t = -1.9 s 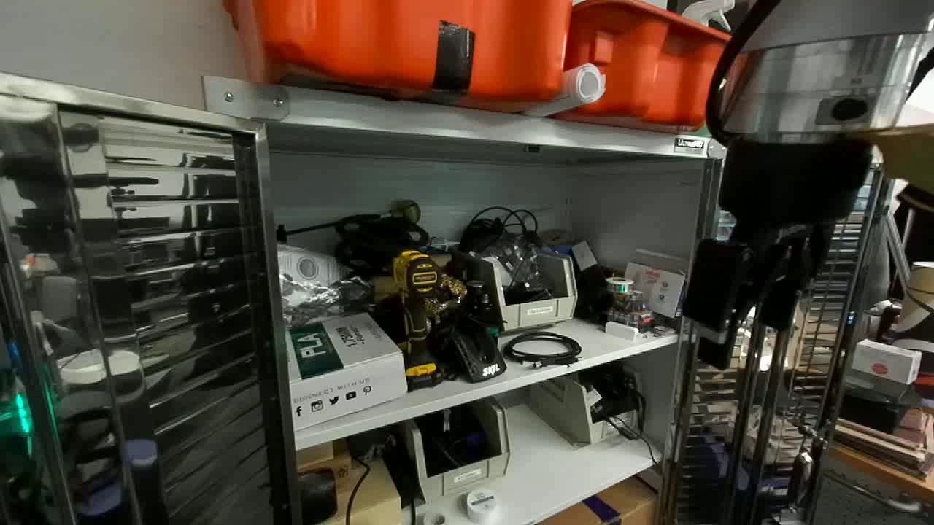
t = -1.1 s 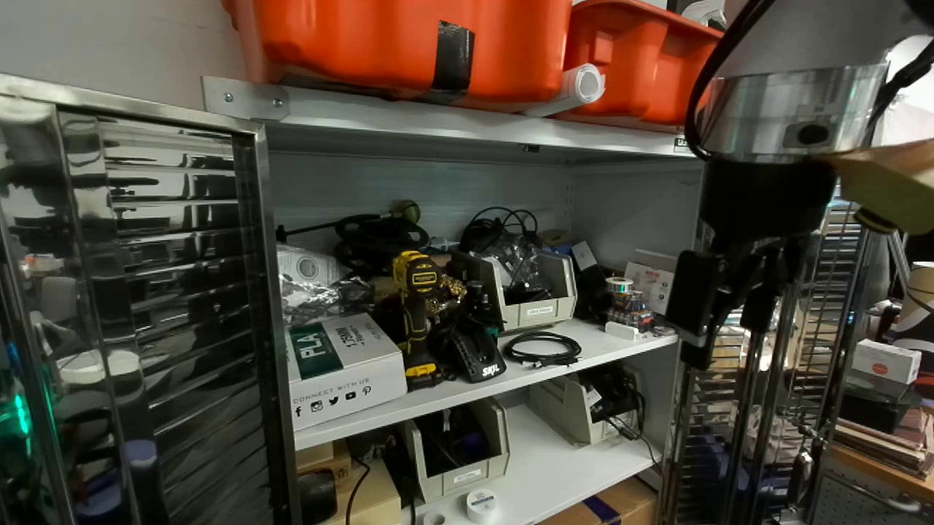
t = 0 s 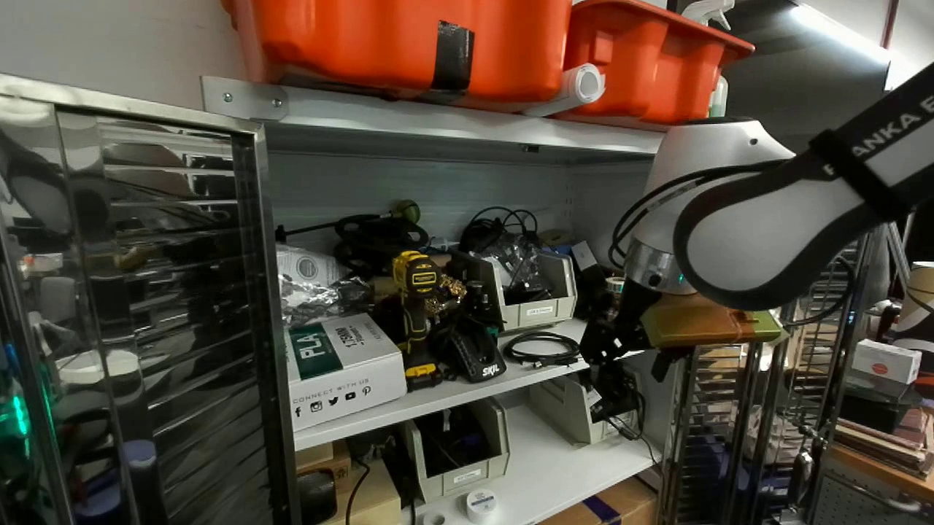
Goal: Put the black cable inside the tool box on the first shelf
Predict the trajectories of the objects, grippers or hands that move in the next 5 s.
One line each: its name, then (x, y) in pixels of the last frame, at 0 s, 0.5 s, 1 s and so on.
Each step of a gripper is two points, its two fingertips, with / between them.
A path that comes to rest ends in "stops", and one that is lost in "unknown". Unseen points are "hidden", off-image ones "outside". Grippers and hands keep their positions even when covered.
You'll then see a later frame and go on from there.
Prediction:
coiled black cable: (541, 349) (541, 349) (541, 349) (541, 349) (541, 349) (541, 349) (541, 349) (541, 349) (537, 351) (544, 355) (576, 343)
gripper: (655, 379)/(598, 383) (664, 373)/(608, 365) (657, 379)/(604, 361) (630, 370)/(580, 352) (606, 366)/(561, 347) (602, 364)/(559, 346) (592, 366)/(551, 348) (582, 371)/(545, 355) (567, 370)/(552, 364) (574, 366)/(565, 363) (617, 348)/(608, 346)

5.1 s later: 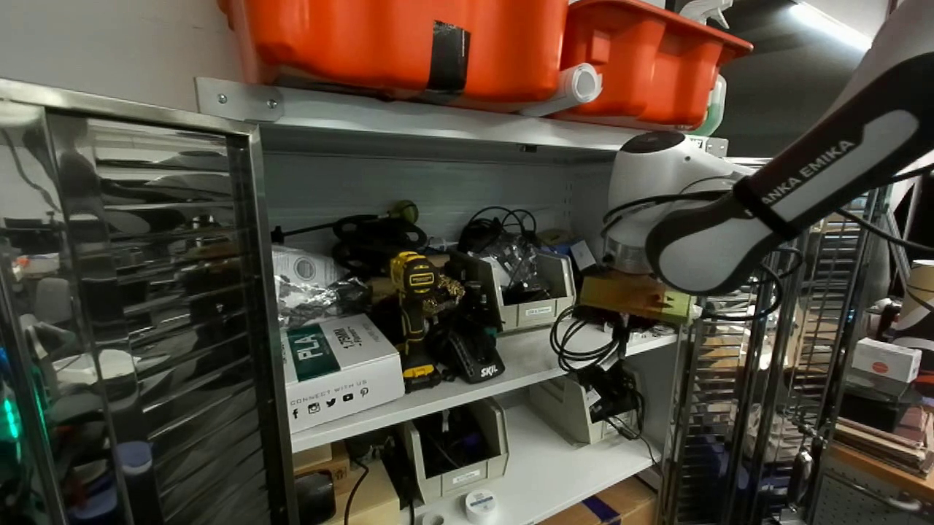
coiled black cable: (587, 338) (602, 303) (581, 275) (560, 253) (542, 254) (529, 247) (522, 257) (519, 265) (523, 270) (527, 274) (528, 276)
gripper: (626, 339)/(617, 337) (640, 309)/(631, 306) (615, 281)/(608, 276) (586, 270)/(580, 266) (568, 268)/(563, 263) (553, 260)/(549, 255) (544, 275)/(535, 266) (538, 253)/(515, 227) (550, 278)/(521, 249) (575, 312)/(537, 288) (633, 355)/(582, 339)

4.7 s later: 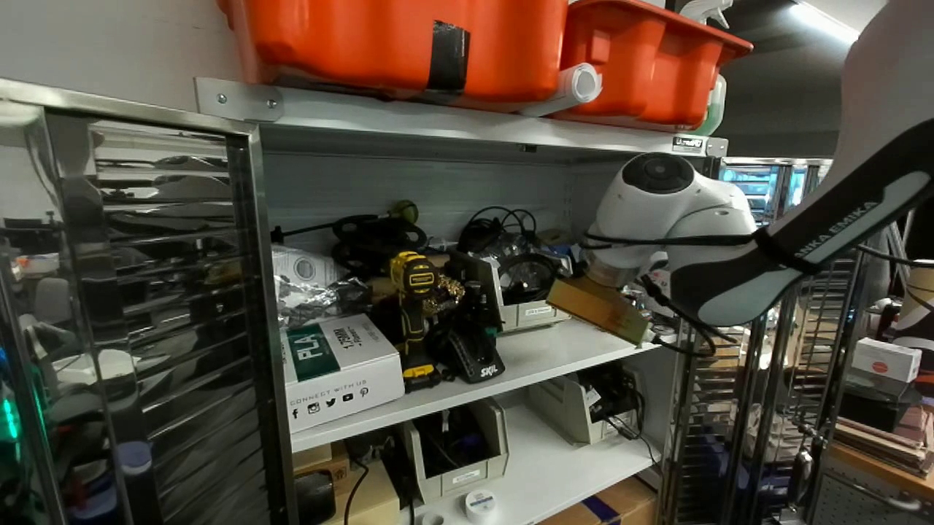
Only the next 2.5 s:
gripper: (601, 327)/(557, 306) (653, 397)/(596, 384) (659, 444)/(593, 434) (725, 395)/(668, 387) (754, 379)/(698, 371) (753, 382)/(698, 374)

